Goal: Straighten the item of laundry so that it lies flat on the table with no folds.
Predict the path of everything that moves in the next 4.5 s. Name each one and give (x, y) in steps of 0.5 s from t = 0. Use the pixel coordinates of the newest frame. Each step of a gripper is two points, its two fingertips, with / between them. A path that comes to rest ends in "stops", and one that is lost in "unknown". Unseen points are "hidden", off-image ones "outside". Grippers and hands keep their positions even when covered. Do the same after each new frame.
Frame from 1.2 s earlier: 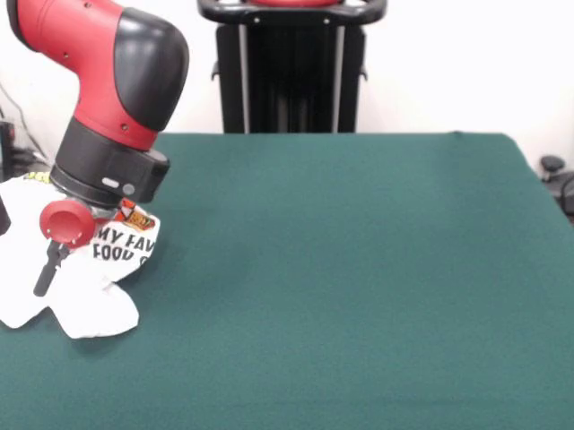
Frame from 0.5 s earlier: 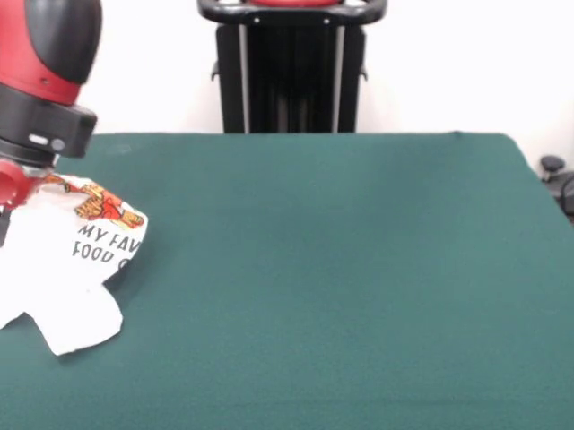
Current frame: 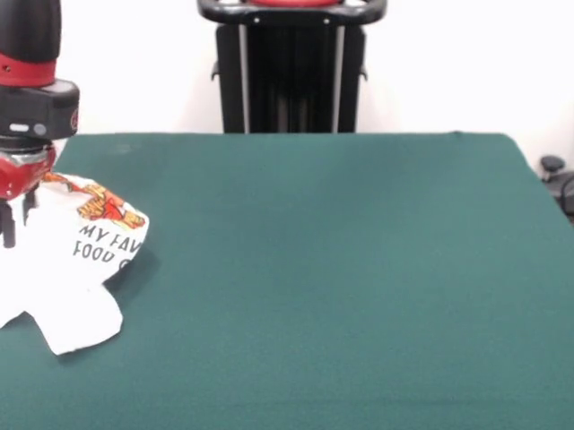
white printed T-shirt: (56, 261) (64, 262) (78, 265) (100, 266) stops
gripper: (5, 244)/(21, 228) (47, 248)/(62, 231) (69, 263)/(84, 247) (136, 267)/(151, 251) (262, 239)/(269, 223) (341, 208)/(339, 194) (274, 260)/(262, 242) (262, 265)/(252, 243) (251, 264)/(245, 242) (230, 268)/(225, 246)

